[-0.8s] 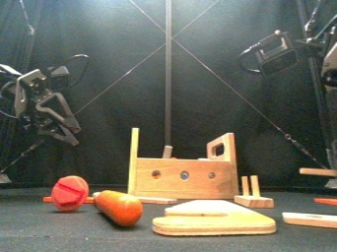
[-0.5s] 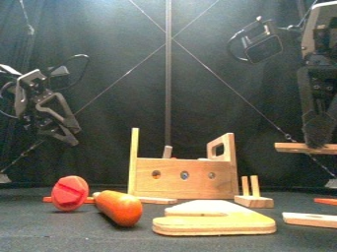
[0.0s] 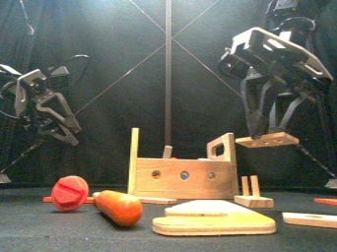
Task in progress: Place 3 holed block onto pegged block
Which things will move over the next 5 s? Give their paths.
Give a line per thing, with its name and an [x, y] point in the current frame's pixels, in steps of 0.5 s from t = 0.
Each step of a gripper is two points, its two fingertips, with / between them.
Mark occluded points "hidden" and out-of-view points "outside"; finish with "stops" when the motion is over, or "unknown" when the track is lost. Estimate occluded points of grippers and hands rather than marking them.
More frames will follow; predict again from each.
three-holed wooden block: [267, 140] [262, 156] [258, 164] [254, 169] [250, 171] [249, 173] [251, 174] [251, 175] [250, 179] [251, 187] [252, 195]
robot's right gripper: [251, 123]/[273, 132] [242, 138]/[271, 143] [229, 142]/[259, 146] [234, 152]/[265, 154] [229, 154]/[260, 156] [230, 157]/[260, 159] [231, 157]/[262, 158] [232, 157]/[263, 159] [231, 158]/[261, 160] [230, 161]/[260, 163] [225, 162]/[263, 163]

